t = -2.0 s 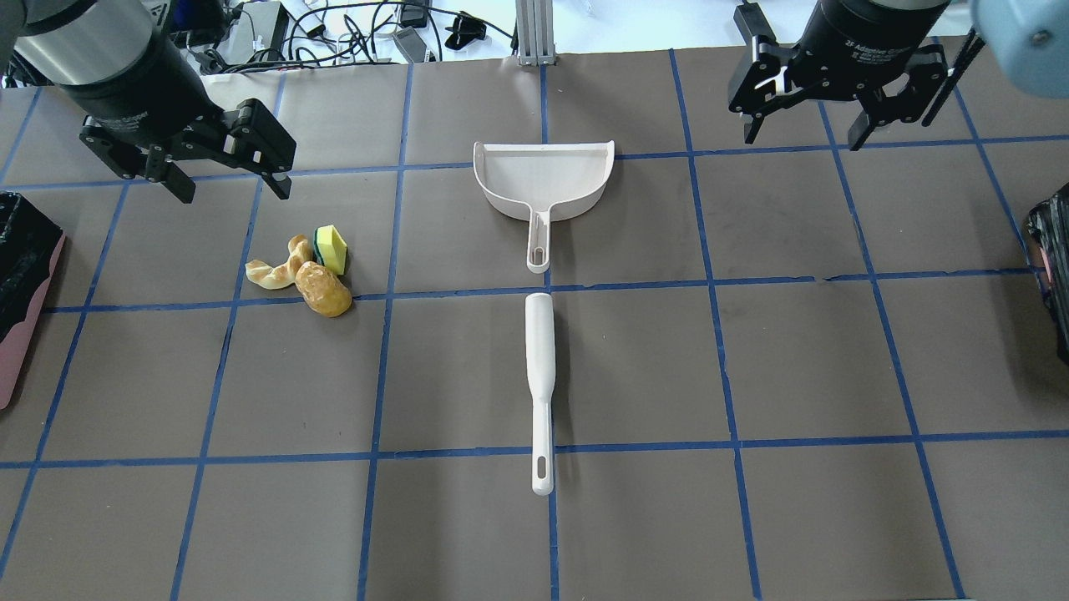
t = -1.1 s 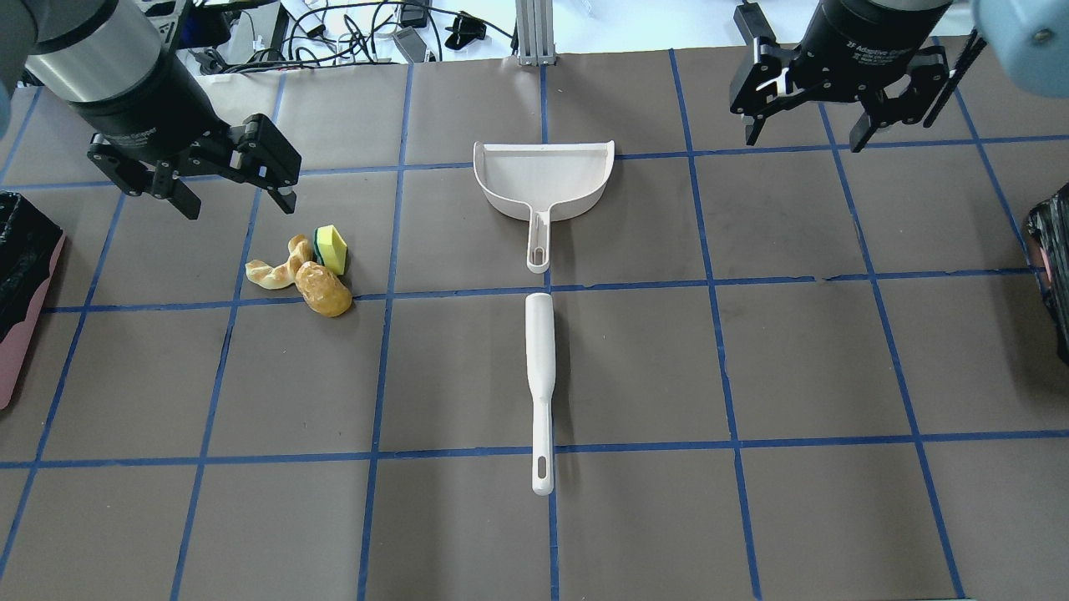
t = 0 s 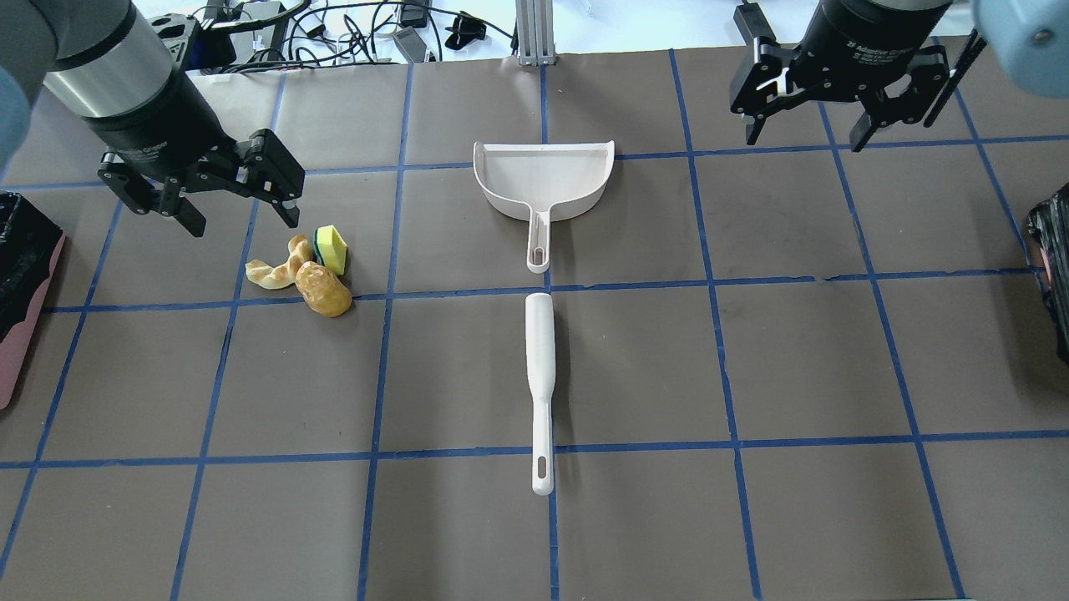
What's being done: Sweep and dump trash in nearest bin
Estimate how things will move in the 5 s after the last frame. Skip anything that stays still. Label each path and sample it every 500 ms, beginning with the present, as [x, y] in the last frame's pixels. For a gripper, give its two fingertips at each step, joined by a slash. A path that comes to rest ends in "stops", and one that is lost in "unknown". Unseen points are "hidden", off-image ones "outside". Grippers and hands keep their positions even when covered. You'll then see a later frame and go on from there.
robot's left gripper: [209, 229]/[295, 221] [205, 233]/[292, 225] [198, 235]/[285, 228] [194, 229]/[281, 223] [241, 191]/[317, 184] [321, 145]/[391, 140] [398, 137]/[461, 132] [455, 177]/[513, 174] [486, 203]/[540, 203] [508, 228]/[560, 230] [513, 243]/[556, 246]
robot's right gripper: [755, 136]/[851, 143] [754, 135]/[851, 142] [756, 136]/[852, 143] [752, 145]/[848, 151] [676, 234]/[767, 233] [572, 349]/[658, 341] [523, 432]/[599, 428] [496, 470]/[565, 469] [501, 473]/[561, 471] [518, 466]/[558, 465] [531, 466]/[551, 466]

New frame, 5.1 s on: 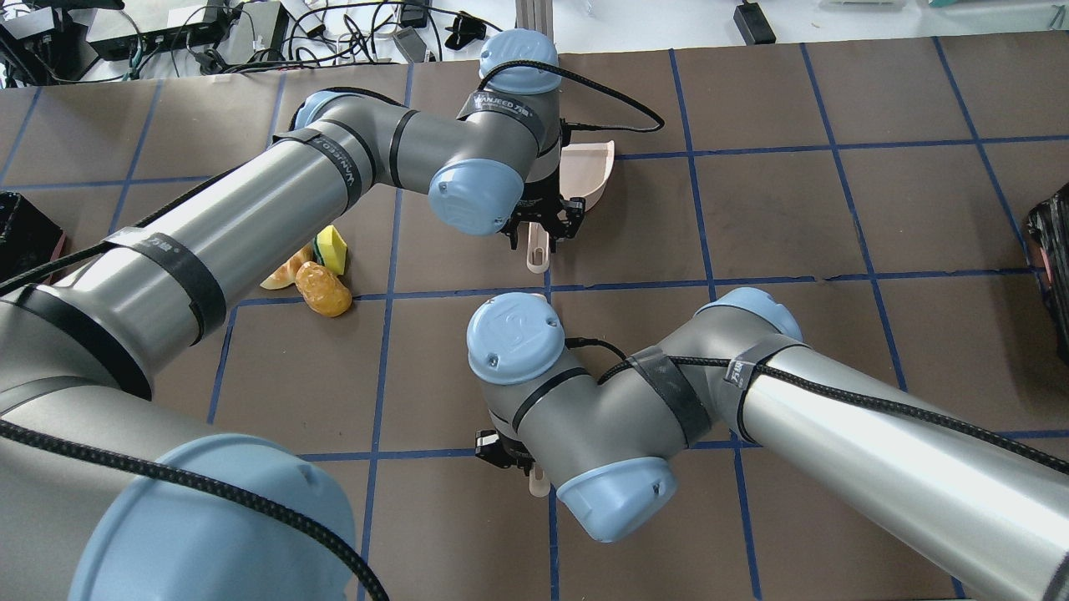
white dustpan: [543, 189] [547, 183] [538, 169] [487, 152] [421, 156] [353, 178] [271, 203] [192, 240] [166, 257] [159, 262] [168, 261]
white hand brush: [538, 389] [543, 388] [563, 385] [580, 392] [548, 374] [471, 336] [411, 331] [391, 329] [355, 339] [326, 344] [308, 339]
robot's left gripper: [515, 243]/[554, 247] [526, 245]/[546, 247] [511, 228]/[532, 231] [426, 201]/[447, 208] [326, 190]/[343, 203] [241, 195]/[251, 212] [145, 211]/[146, 230] [67, 220]/[60, 240] [50, 224]/[42, 243] [46, 239]/[40, 258] [58, 244]/[53, 262]
robot's right gripper: [532, 467]/[551, 466] [533, 466]/[553, 465] [529, 460]/[548, 467] [529, 460]/[545, 473] [510, 439]/[525, 452] [432, 391]/[446, 404] [360, 379]/[371, 392] [337, 375]/[348, 388] [301, 377]/[313, 390] [275, 387]/[286, 399] [258, 384]/[271, 395]

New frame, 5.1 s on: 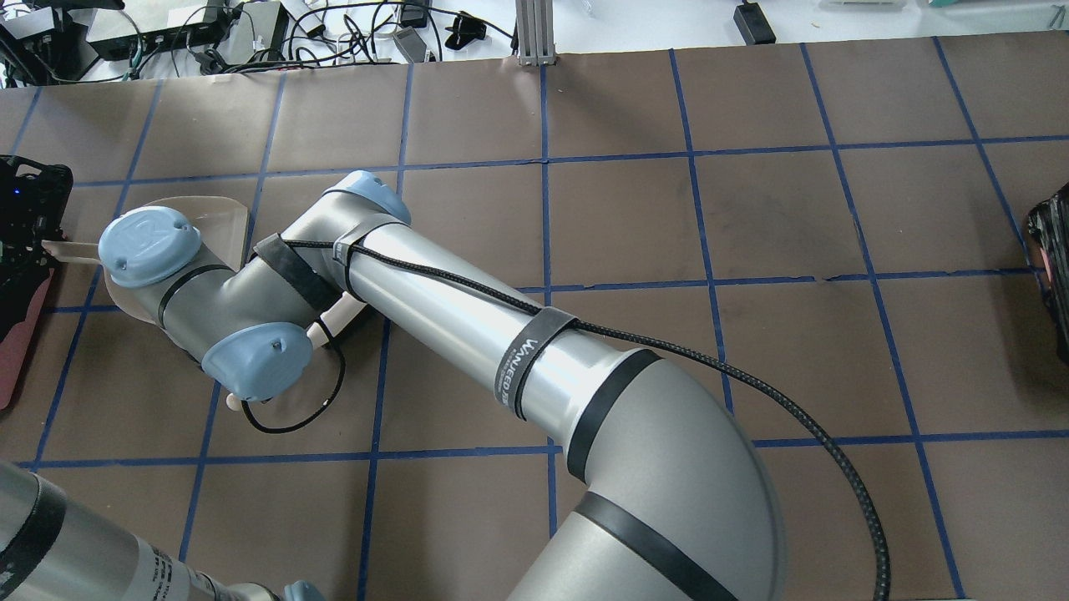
white dustpan: [169, 260] [175, 267] [175, 269] [175, 269] [176, 269] [179, 268] [183, 266] [193, 261] [198, 259] [149, 252] [87, 244]
white hand brush: [306, 339] [287, 330] [271, 322] [256, 319] [230, 312] [206, 312] [195, 308] [212, 281] [310, 238] [390, 272] [463, 326]
toy croissant: hidden [267, 254] [254, 245] [241, 235] [206, 226] [216, 215] [216, 215] hidden [230, 202] [177, 194] [110, 184]
yellow-green sponge: hidden hidden hidden [279, 229] [248, 225] [220, 234] [219, 240] hidden [237, 230] [178, 228] [104, 224]
brown bread roll: hidden hidden hidden hidden hidden hidden hidden hidden [194, 280] [142, 279] [78, 276]
robot's left gripper: [59, 244]/[53, 262] [70, 241]/[62, 260] [73, 241]/[65, 259] [74, 241]/[66, 259] [77, 242]/[69, 260] [82, 244]/[74, 261] [83, 242]/[76, 260] [95, 238]/[88, 256] [101, 237]/[94, 255] [58, 242]/[51, 261] outside
robot's right gripper: [257, 383]/[270, 394] [250, 384]/[265, 393] [244, 381]/[261, 387] [238, 389]/[256, 392] [225, 382]/[244, 380] [209, 386]/[229, 382] [181, 388]/[203, 384] [213, 365]/[234, 362] [318, 312]/[339, 312] [453, 337]/[474, 338] [533, 428]/[555, 428]

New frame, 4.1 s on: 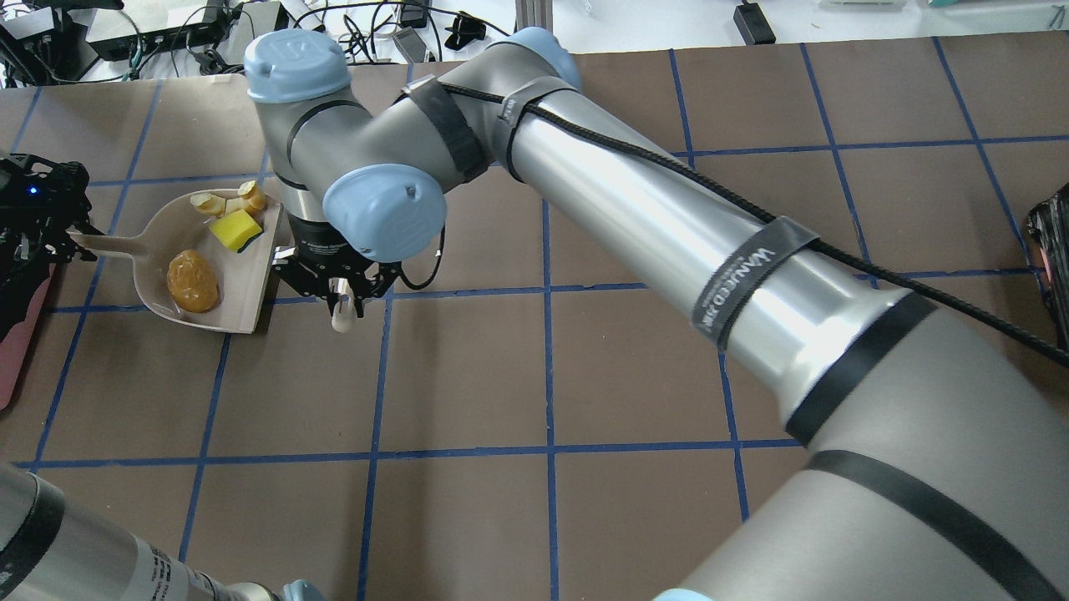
white dustpan: [199, 259] [137, 250] [75, 242] [14, 234] [2, 192] hidden hidden hidden hidden hidden hidden
white hand brush: [331, 229] [404, 283] [478, 337] [551, 390] stops
toy croissant: [230, 202] [164, 192] [97, 182] [30, 172] hidden hidden hidden hidden hidden hidden hidden
yellow-green sponge: [237, 230] [164, 227] [90, 224] [17, 220] hidden hidden hidden hidden hidden hidden hidden
brown bread roll: [194, 280] [130, 278] [66, 276] [2, 274] hidden hidden hidden hidden hidden hidden hidden
robot's left gripper: [98, 237]/[91, 255] [43, 242]/[36, 262] outside outside outside outside outside outside outside outside outside
robot's right gripper: [342, 310]/[363, 311] [474, 353]/[495, 353] [539, 439]/[560, 438] [546, 467]/[567, 468] [540, 473]/[560, 474] [539, 474]/[560, 475] [536, 468]/[555, 470] [531, 463]/[555, 464] [505, 445]/[568, 449] [477, 378]/[550, 378] [467, 269]/[555, 265]

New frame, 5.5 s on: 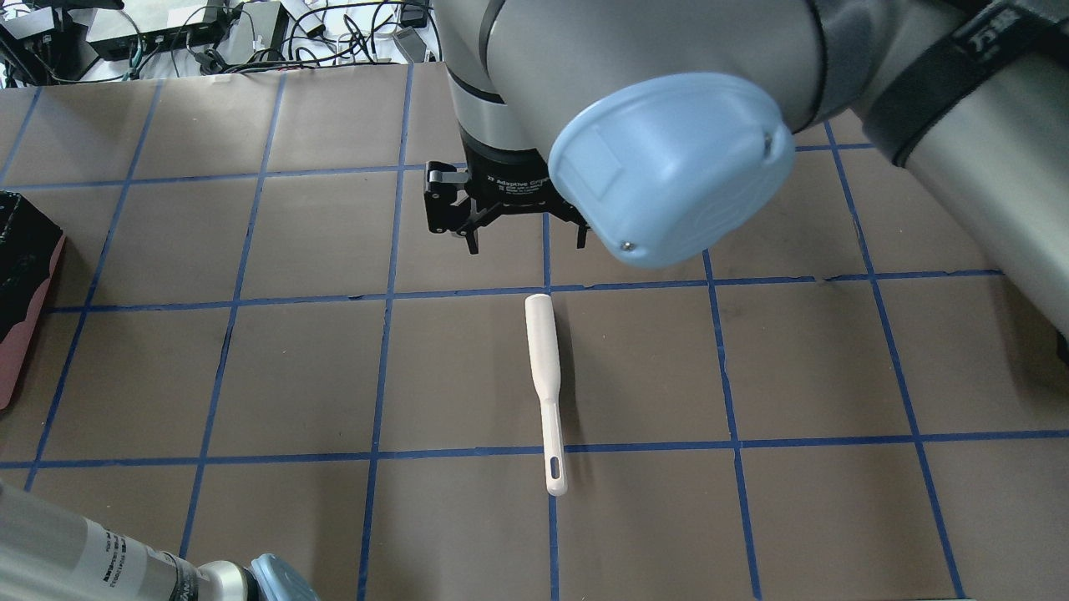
white dustpan: hidden hidden [27, 202] [50, 192] [86, 191] [163, 178] [266, 154] [365, 129] [446, 105] [505, 129] [547, 160]
robot's left gripper: outside outside outside outside outside [74, 221]/[94, 228] [206, 193]/[229, 198] [315, 188]/[340, 191] [399, 167]/[422, 170] [496, 180]/[519, 181] [516, 214]/[537, 217]
robot's right gripper: [480, 243]/[576, 239] [550, 200]/[646, 182] [692, 130]/[793, 128] [731, 132]/[835, 137] [735, 161]/[839, 165] stops

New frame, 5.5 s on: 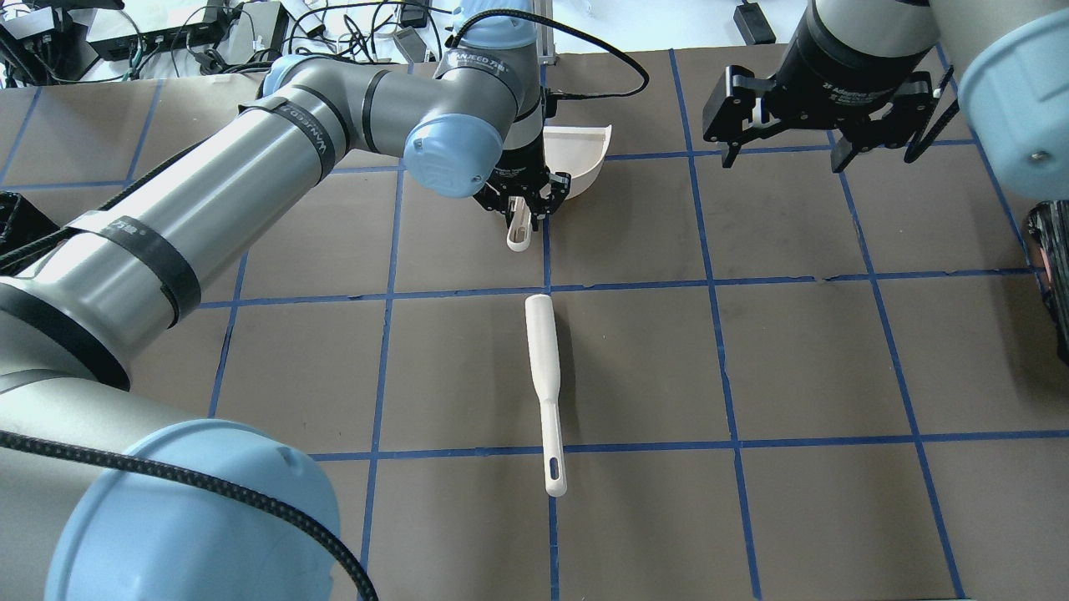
white dustpan: [534, 167] [530, 173] [531, 179] [533, 182] [535, 186] [538, 190] stops
robot's left gripper: [513, 224]/[534, 225] [512, 231]/[533, 232] [514, 235]/[535, 236] [515, 240]/[537, 240] [519, 241]/[540, 241] [526, 245]/[549, 245] [510, 237]/[568, 237] [497, 219]/[562, 218] [454, 207]/[522, 202] [409, 205]/[485, 200] [341, 209]/[427, 202]

